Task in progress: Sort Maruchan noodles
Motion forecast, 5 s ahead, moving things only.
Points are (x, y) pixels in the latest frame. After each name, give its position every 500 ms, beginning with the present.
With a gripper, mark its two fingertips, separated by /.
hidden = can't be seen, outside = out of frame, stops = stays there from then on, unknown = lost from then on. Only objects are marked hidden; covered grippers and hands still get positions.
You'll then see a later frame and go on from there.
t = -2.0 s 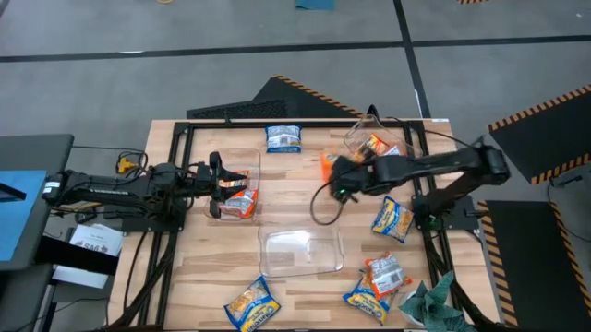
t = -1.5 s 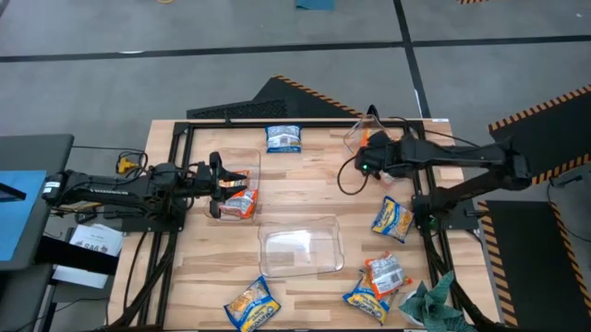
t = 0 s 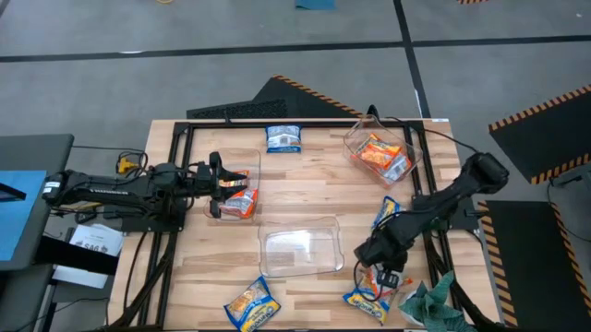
orange noodle packet with white label: (386, 277) (376, 263) (357, 216) (351, 213) (337, 213) (332, 211) (330, 209) (315, 202) (306, 198) stops
robot's right gripper: (397, 271)/(397, 270) (375, 250)/(375, 250) (357, 192)/(357, 191) (366, 210)/(366, 209) (339, 204)/(340, 204) (323, 182)/(323, 181) (344, 213)/(344, 213) (325, 204)/(325, 203) (306, 177)/(307, 176) (302, 201)/(303, 188) (305, 203)/(306, 189)

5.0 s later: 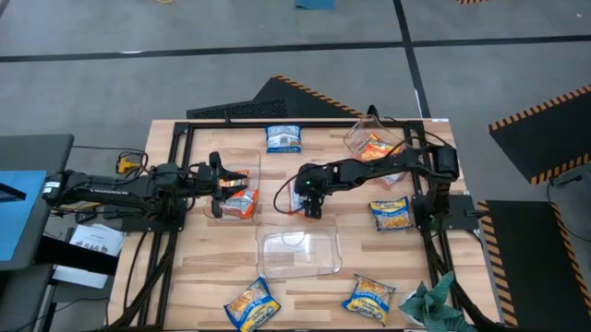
orange noodle packet with white label: (306, 197) (307, 195) (297, 178) (252, 178) (236, 191) stops
robot's left gripper: (247, 177)/(247, 185) (247, 177)/(247, 185) (237, 170)/(238, 178) (225, 169)/(225, 177) (227, 170)/(227, 178) (228, 171)/(228, 179) (228, 170)/(228, 178) (244, 158)/(247, 165) (275, 138)/(279, 144) (285, 134)/(289, 139) (279, 139)/(283, 143)
robot's right gripper: (305, 203)/(306, 189) (311, 194)/(311, 193) (298, 177)/(298, 177) (251, 175)/(251, 175) (234, 175)/(236, 168) (279, 173)/(282, 157) (313, 183)/(317, 167) (318, 184)/(323, 168) stops

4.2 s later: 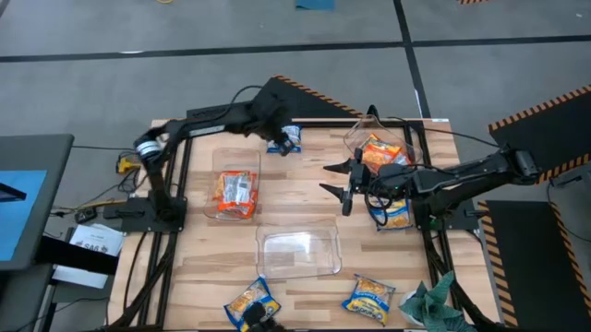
blue noodle packet with white label: (284, 138) (284, 139) (284, 139) (277, 142) (270, 144) (266, 146) (265, 147) (267, 147) (275, 150) (283, 192) (290, 258)
robot's left gripper: (283, 134)/(287, 139) (282, 135)/(286, 139) (278, 141)/(281, 144) (278, 131)/(278, 131) (286, 143)/(286, 143) (281, 130)/(283, 134) (273, 139)/(280, 149) (269, 145)/(275, 152) (278, 135)/(278, 135) (299, 194)/(299, 194) (288, 262)/(287, 263)

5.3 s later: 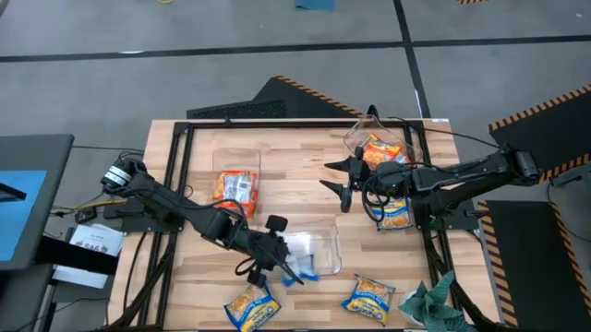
blue and yellow noodle packet: (252, 305) (252, 305) (252, 305) (252, 305) (254, 306) (259, 308) (256, 282) (253, 257) (247, 244) (238, 249) (239, 250)
robot's left gripper: (290, 255)/(288, 262) (263, 272)/(258, 285) (243, 299)/(238, 312) (249, 306)/(243, 319) (250, 301)/(244, 314) (247, 299)/(245, 303) (231, 294)/(231, 294) (249, 250)/(249, 250) (275, 242)/(275, 242) (251, 252)/(250, 255) (250, 251)/(243, 266)

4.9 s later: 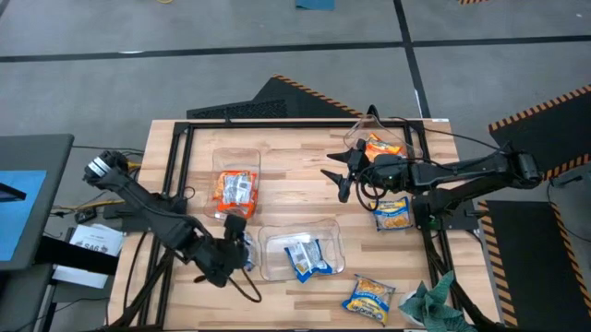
blue and yellow noodle packet: (239, 250) (240, 250) (241, 250) (243, 248) (247, 247) (250, 247) (250, 246) (238, 244) (242, 247) (243, 248) (244, 262)
robot's left gripper: (250, 246)/(245, 259) (249, 248)/(240, 263) (254, 245)/(244, 257) (254, 244)/(248, 253) (239, 241)/(237, 254) (241, 237)/(240, 254) (237, 240)/(236, 252) (230, 246)/(230, 246) (234, 252)/(234, 252) (235, 253)/(235, 253) (233, 262)/(233, 262)

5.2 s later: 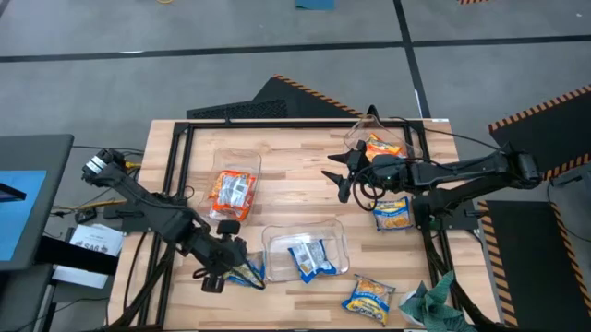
blue and yellow noodle packet: (245, 268) (268, 246) (288, 251) (290, 244) (286, 247) stops
blue and yellow noodle packet: (391, 214) (391, 214) (391, 214) (391, 214) (391, 214) (391, 214) (394, 213) (394, 211) hidden (331, 222) (312, 248)
robot's left gripper: (240, 265)/(240, 265) (256, 246)/(256, 246) (279, 253)/(279, 253) (287, 242)/(285, 249) (280, 223)/(277, 237) (262, 211)/(259, 225) stops
robot's right gripper: (322, 171)/(328, 157) (322, 171)/(328, 157) (322, 171)/(328, 157) (322, 171)/(328, 157) (333, 181)/(340, 167) (372, 207)/(384, 197) (376, 216)/(388, 208) (384, 213)/(388, 209) (376, 210)/(377, 209) (335, 225)/(335, 224) (315, 250)/(315, 246)

